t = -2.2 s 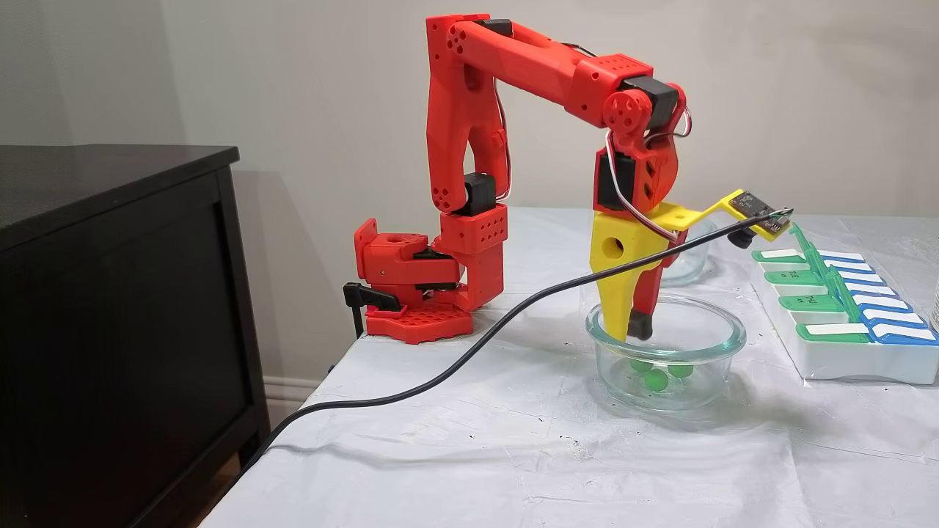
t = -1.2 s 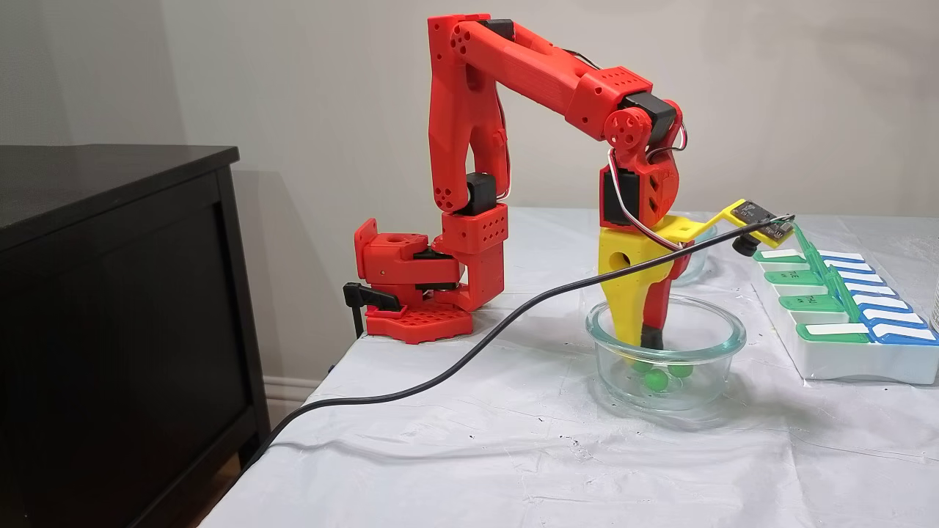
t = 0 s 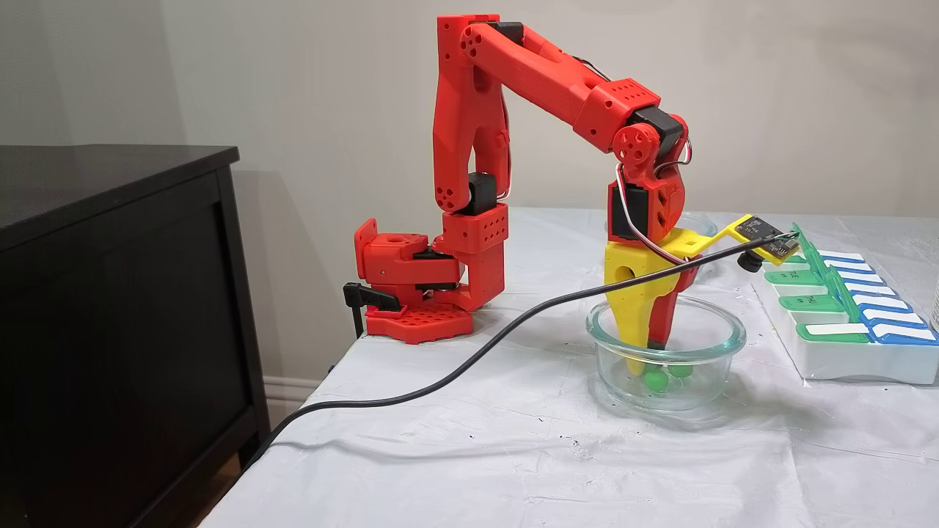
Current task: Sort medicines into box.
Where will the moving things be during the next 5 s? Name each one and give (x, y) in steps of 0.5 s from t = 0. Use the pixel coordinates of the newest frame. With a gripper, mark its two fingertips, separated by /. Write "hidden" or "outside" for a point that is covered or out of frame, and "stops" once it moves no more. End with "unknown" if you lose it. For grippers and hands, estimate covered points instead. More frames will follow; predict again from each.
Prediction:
green ball: (644, 364) (646, 348) (726, 254) (756, 223) (764, 222) (768, 242) hidden hidden hidden hidden hidden
yellow and red gripper: (635, 374)/(654, 359) (631, 362)/(650, 348) (714, 268)/(739, 257) (746, 235)/(768, 225) (755, 232)/(776, 224) (758, 253)/(781, 245) (760, 259)/(786, 246) (739, 257)/(757, 248) (691, 236)/(704, 230) (659, 314)/(674, 310) (662, 334)/(686, 326)

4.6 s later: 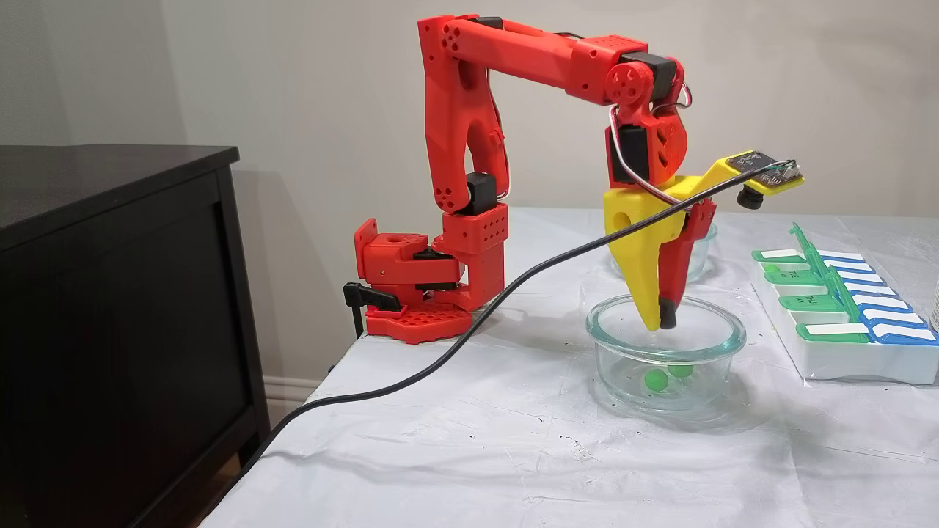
green ball: (681, 367) (681, 367) (681, 367) (681, 367) (681, 367) (681, 367) (681, 367) (680, 367) (679, 367) (680, 368) (686, 348)
yellow and red gripper: (653, 330)/(668, 326) (665, 334)/(691, 326) (668, 342)/(698, 330) (668, 358)/(697, 348) (665, 364)/(695, 352) (662, 370)/(693, 355) (662, 373)/(691, 361) (660, 376)/(692, 366) (662, 378)/(693, 369) (667, 380)/(693, 368) (676, 362)/(699, 348)

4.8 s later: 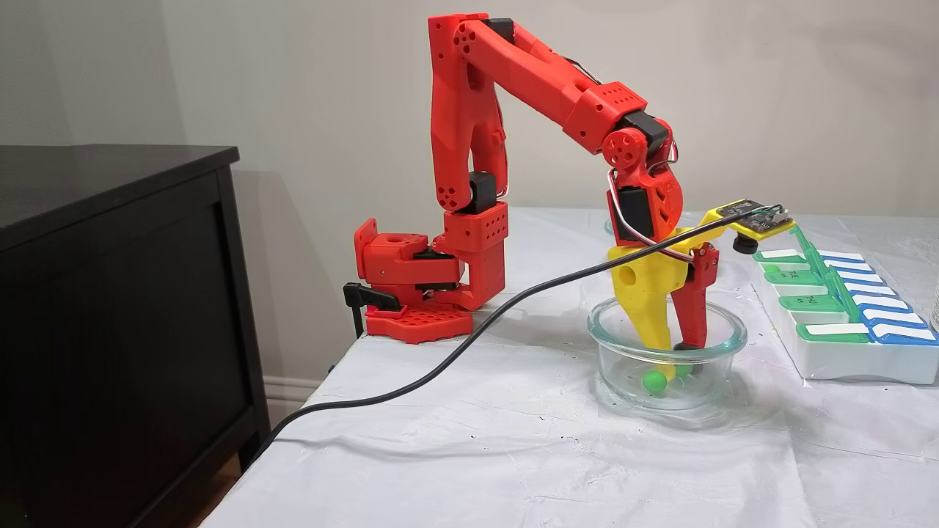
green ball: (681, 367) (695, 320) (709, 273) (763, 229) (784, 248) hidden hidden hidden hidden hidden hidden
yellow and red gripper: (671, 380)/(693, 365) (684, 335)/(708, 321) (697, 290)/(723, 277) (751, 245)/(778, 232) (772, 265)/(797, 251) (778, 277)/(804, 262) (784, 288)/(811, 272) (764, 278)/(786, 265) (707, 254)/(720, 247) (663, 301)/(680, 295) (639, 340)/(660, 336)

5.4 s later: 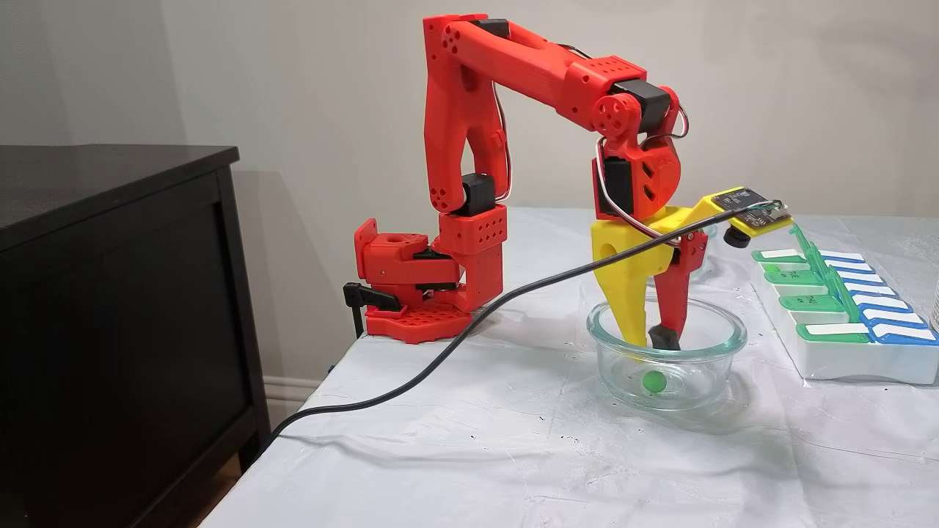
green ball: (654, 381) (654, 381) (654, 381) (654, 381) (654, 381) (654, 381) (654, 381) (701, 307) (755, 271) (789, 280) (817, 296)
yellow and red gripper: (640, 359)/(668, 352) (641, 373)/(672, 361) (644, 384)/(676, 377) (645, 387)/(676, 379) (646, 389)/(676, 381) (646, 390)/(676, 383) (647, 393)/(672, 385) (690, 319)/(716, 311) (744, 282)/(770, 275) (777, 290)/(804, 284) (806, 306)/(833, 299)

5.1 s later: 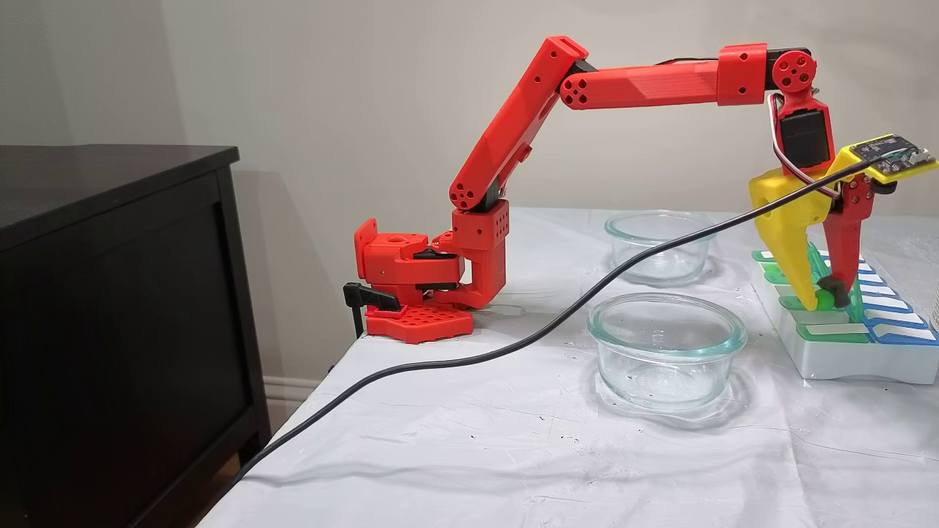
green ball: (823, 299) (794, 309) (808, 298) hidden hidden hidden hidden hidden hidden hidden hidden
yellow and red gripper: (811, 309)/(839, 302) (782, 318)/(808, 314) (798, 309)/(823, 302) (811, 308)/(843, 298) (808, 307)/(847, 296) (792, 281)/(820, 273) (802, 221)/(815, 212) (819, 209)/(830, 200) (815, 234)/(827, 227) (803, 246)/(813, 239) (791, 251)/(803, 245)

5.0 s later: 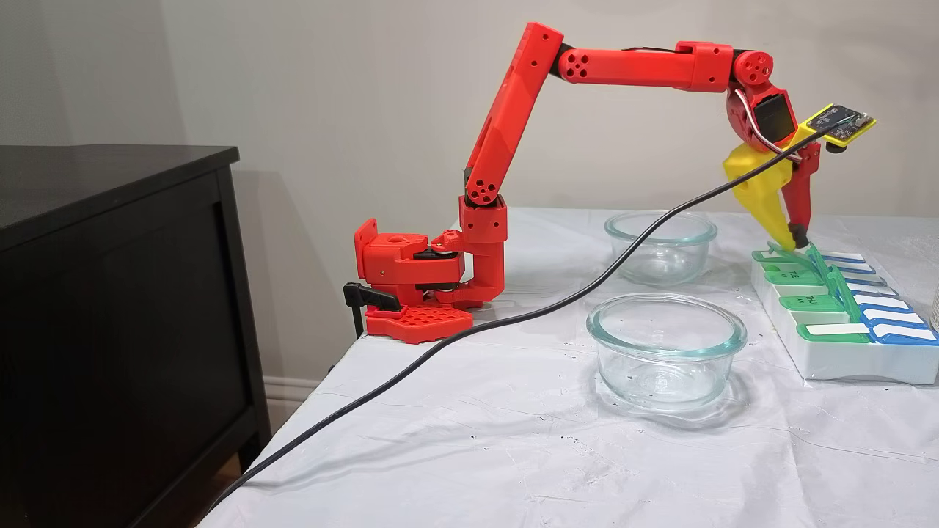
green pill box lid: (819, 265) (819, 265) (819, 265) (819, 265) (818, 266) (816, 267) (813, 270) (809, 277) (805, 283) stops
yellow and red gripper: (791, 251)/(803, 245) (781, 261)/(792, 257) (767, 265)/(779, 260) (781, 243)/(793, 237) (816, 216)/(827, 209) (815, 240)/(827, 234) (812, 261)/(826, 256) (803, 270)/(816, 264) (794, 278)/(807, 273) (791, 281)/(805, 276) (816, 263)/(830, 256)

